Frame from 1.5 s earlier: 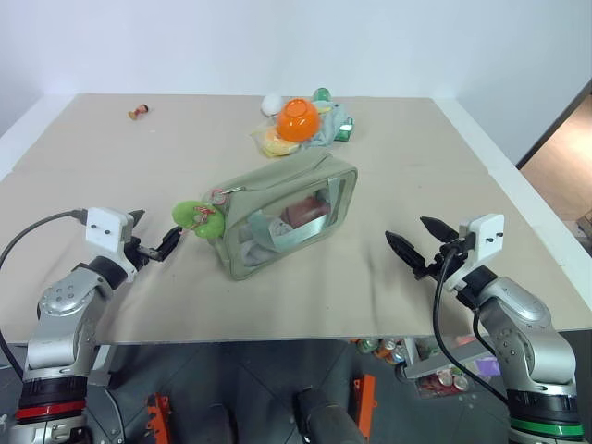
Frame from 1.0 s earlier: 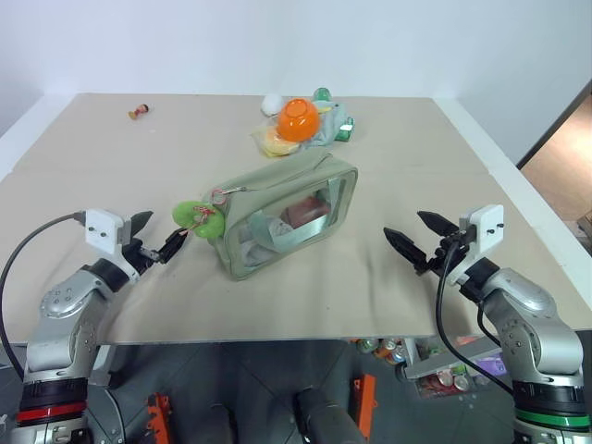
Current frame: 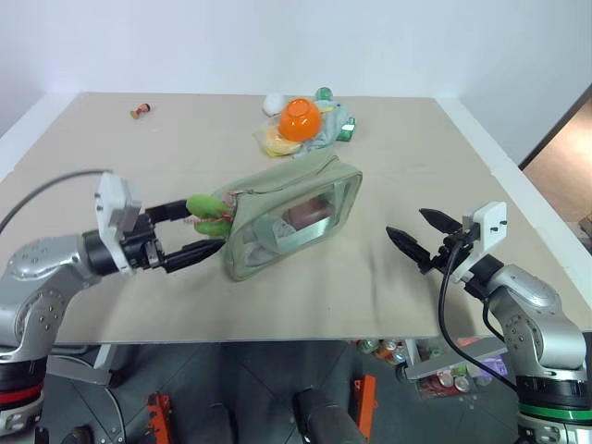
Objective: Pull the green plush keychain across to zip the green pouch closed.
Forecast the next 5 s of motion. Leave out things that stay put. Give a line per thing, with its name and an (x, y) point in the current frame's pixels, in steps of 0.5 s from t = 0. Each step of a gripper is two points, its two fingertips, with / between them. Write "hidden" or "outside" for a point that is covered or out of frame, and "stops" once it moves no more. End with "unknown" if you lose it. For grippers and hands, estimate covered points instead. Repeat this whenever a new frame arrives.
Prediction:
green pouch with clear window: (286, 213) (285, 213) (284, 213) (286, 202) (292, 201) (306, 219) (317, 222) stops
green plush keychain: (210, 215) (213, 221) (216, 228) (206, 193) (210, 176) (225, 191) (236, 195) stops
left gripper: (199, 204)/(226, 241) (201, 200)/(226, 236) (203, 195)/(226, 231) (199, 182)/(225, 217) (198, 173)/(224, 206) (200, 171)/(225, 204) (217, 191)/(235, 225) (221, 189)/(238, 224) (224, 187)/(240, 224) (212, 178)/(234, 205) (210, 179)/(236, 191)
right gripper: (419, 209)/(386, 227) (385, 183)/(362, 209) (352, 157)/(338, 191) (349, 166)/(336, 185) (355, 175)/(342, 186) (375, 198)/(360, 209) (387, 206)/(373, 218) (392, 207)/(378, 219) (397, 208)/(383, 220) stops

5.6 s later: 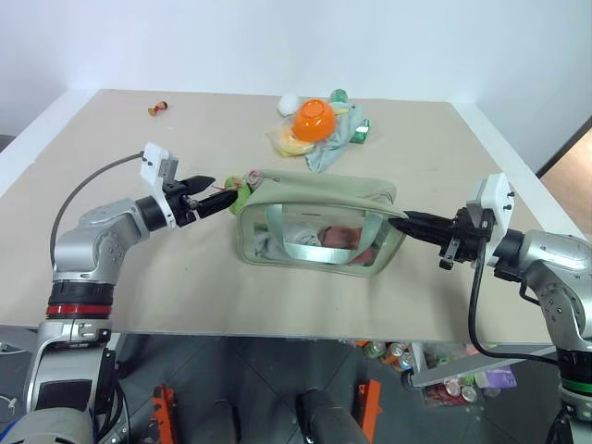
green plush keychain: (240, 194) (242, 179) (245, 160) (257, 142) (284, 165) (305, 185) (303, 193) (301, 181) (299, 175) stops
left gripper: (216, 179)/(239, 193) (226, 163)/(242, 177) (236, 144)/(246, 156) (253, 127)/(257, 138) (286, 148)/(288, 159) (312, 162)/(310, 180) (303, 144)/(299, 196) (276, 144)/(282, 193) (229, 185)/(244, 220) (241, 196)/(257, 224) (245, 200)/(257, 217)
right gripper: (401, 212)/(388, 220) (403, 212)/(389, 221) (404, 212)/(390, 221) (404, 212)/(390, 220) (404, 212)/(390, 220) (404, 212)/(390, 221) (401, 212)/(388, 221) (401, 209)/(388, 218) (401, 209)/(388, 218) (405, 206)/(392, 218) (409, 202)/(397, 217)

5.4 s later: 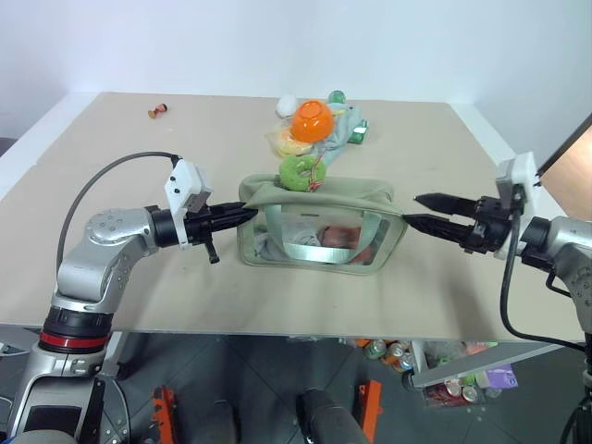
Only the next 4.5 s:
green plush keychain: (302, 173) (302, 172) (307, 174) (321, 166) (351, 143) (383, 167) (403, 194) (424, 221) (431, 232) (406, 248)
right gripper: (413, 198)/(401, 216) (386, 128)/(363, 159) (328, 149)/(310, 174) (335, 156)/(322, 173) (363, 138)/(352, 149) (395, 164)/(384, 174) (414, 194)/(403, 203) (433, 225)/(423, 232) (441, 236)/(433, 243) (416, 236)/(401, 248)

